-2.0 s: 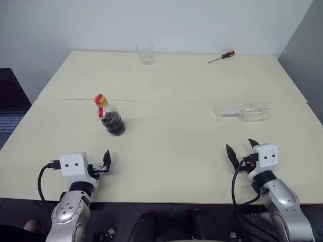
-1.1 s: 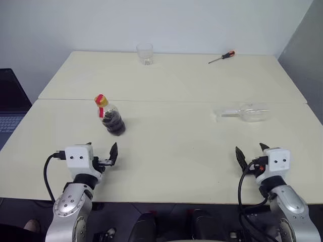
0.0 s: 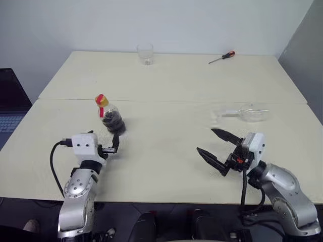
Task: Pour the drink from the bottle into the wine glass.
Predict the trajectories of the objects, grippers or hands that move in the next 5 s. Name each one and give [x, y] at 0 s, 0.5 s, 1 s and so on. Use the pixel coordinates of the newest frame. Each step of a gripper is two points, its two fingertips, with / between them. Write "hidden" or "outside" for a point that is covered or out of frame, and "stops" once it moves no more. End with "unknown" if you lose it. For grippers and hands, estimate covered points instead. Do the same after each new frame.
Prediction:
plastic bottle of dark drink: [112, 118] [112, 118] [114, 117] [115, 117] [115, 117] [126, 115] [153, 115] [157, 119] stops
yellow bottle cap with red stripe: [101, 100] [103, 99] [105, 98] [107, 100] [107, 100] [120, 98] [151, 96] [156, 101] [156, 101] [157, 100] [157, 99]
left gripper: [117, 132]/[93, 131] [124, 122]/[101, 121] [130, 110]/[107, 110] [125, 109]/[108, 109] [125, 108]/[108, 109] [137, 110]/[122, 107] [167, 118]/[155, 109] [170, 124]/[159, 114] [170, 124]/[159, 113] [170, 122]/[160, 112] [171, 120]/[161, 111]
right gripper: [197, 147]/[211, 129] [183, 143]/[195, 122] [169, 135]/[180, 115] [166, 134]/[178, 114] [166, 133]/[178, 113] [170, 127]/[182, 108] [157, 101]/[170, 83] [149, 105]/[162, 90] [147, 98]/[157, 88] [153, 91]/[156, 89] [150, 92]/[157, 86]

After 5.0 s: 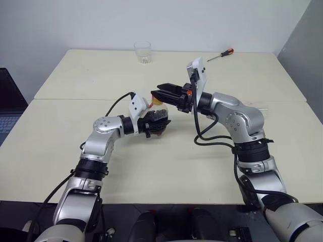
plastic bottle of dark drink: [158, 117] [158, 116] [159, 116] [159, 115] [159, 118] [160, 136] [159, 137] [157, 132] [155, 114] stops
yellow bottle cap with red stripe: [157, 99] [157, 98] [158, 97] [159, 96] [158, 97] [158, 117] [156, 118] [153, 113] [151, 95] stops
left gripper: [171, 120]/[161, 111] [171, 120]/[161, 110] [172, 119]/[162, 110] [172, 119]/[162, 109] [173, 122]/[164, 112] [176, 142]/[168, 131] [174, 142]/[166, 130] [173, 136]/[163, 125] [168, 118]/[155, 108] stops
right gripper: [150, 92]/[157, 86] [150, 93]/[156, 87] [149, 94]/[155, 88] [149, 95]/[154, 89] [149, 99]/[153, 91] [150, 124]/[148, 112] [155, 124]/[155, 107] [160, 115]/[165, 94] [152, 108]/[164, 90] [145, 99]/[159, 84] [139, 93]/[154, 79]

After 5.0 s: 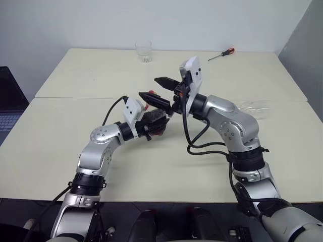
plastic bottle of dark drink: [155, 116] [155, 117] [155, 117] [158, 131] [161, 149] [160, 151] [158, 141] [153, 124] stops
yellow bottle cap with red stripe: [152, 97] [152, 98] [152, 99] [157, 112] [160, 132] [158, 133] [155, 122] [150, 105] stops
left gripper: [170, 119]/[157, 109] [170, 120]/[158, 110] [170, 120]/[158, 110] [173, 135]/[164, 124] [177, 154]/[170, 141] [176, 155]/[168, 143] [174, 145]/[165, 134] [169, 126]/[157, 116] stops
right gripper: [139, 93]/[154, 79] [139, 94]/[148, 85] [140, 93]/[146, 87] [146, 111]/[147, 102] [152, 136]/[149, 125] [154, 137]/[151, 126] [160, 112]/[160, 103] [155, 100]/[158, 92] [146, 102]/[153, 89] [139, 103]/[147, 90] [139, 100]/[146, 89]

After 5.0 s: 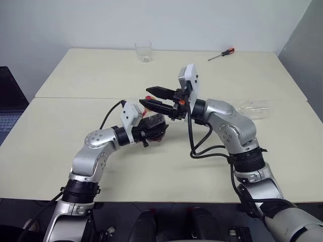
plastic bottle of dark drink: [153, 122] [153, 122] [158, 147] [157, 153] [154, 143] [152, 130] [151, 124] stops
yellow bottle cap with red stripe: [150, 103] [150, 103] [155, 129] [154, 135] [151, 125] [148, 111] [147, 104] stops
left gripper: [169, 125]/[156, 115] [169, 125]/[157, 114] [174, 152]/[166, 140] [173, 158]/[166, 146] [171, 147]/[162, 135] [168, 132]/[157, 122] [166, 126]/[154, 116] stops
right gripper: [139, 100]/[146, 89] [140, 99]/[144, 91] [148, 131]/[146, 121] [149, 137]/[146, 128] [159, 111]/[159, 101] [156, 103]/[165, 85] [145, 103]/[159, 85] [138, 104]/[153, 86] [141, 104]/[155, 86] [155, 107]/[168, 88] [158, 112]/[169, 92]

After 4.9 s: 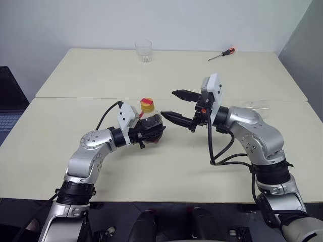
right gripper: [160, 112]/[172, 92] [147, 110]/[159, 90] [143, 105]/[156, 85] [156, 107]/[169, 87] [166, 113]/[178, 93] [150, 111]/[163, 90] [143, 105]/[157, 86] [150, 105]/[164, 85] [155, 106]/[168, 86] [152, 108]/[163, 88] [148, 110]/[158, 90]

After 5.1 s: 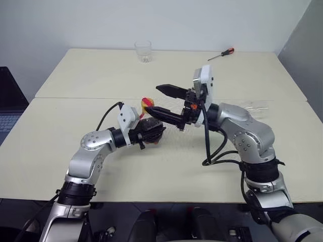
yellow bottle cap with red stripe: [148, 105] [147, 106] [148, 106] [147, 106] [148, 105] [148, 104] [148, 103] [148, 102] [164, 101] [190, 100] [216, 118]
right gripper: [144, 107]/[155, 87] [140, 107]/[154, 86] [143, 108]/[156, 88] [149, 110]/[162, 89] [159, 110]/[171, 91] [149, 111]/[160, 91] [141, 107]/[153, 87] [142, 102]/[148, 91] [159, 100]/[163, 92] [185, 98]/[190, 91] [210, 116]/[216, 112]

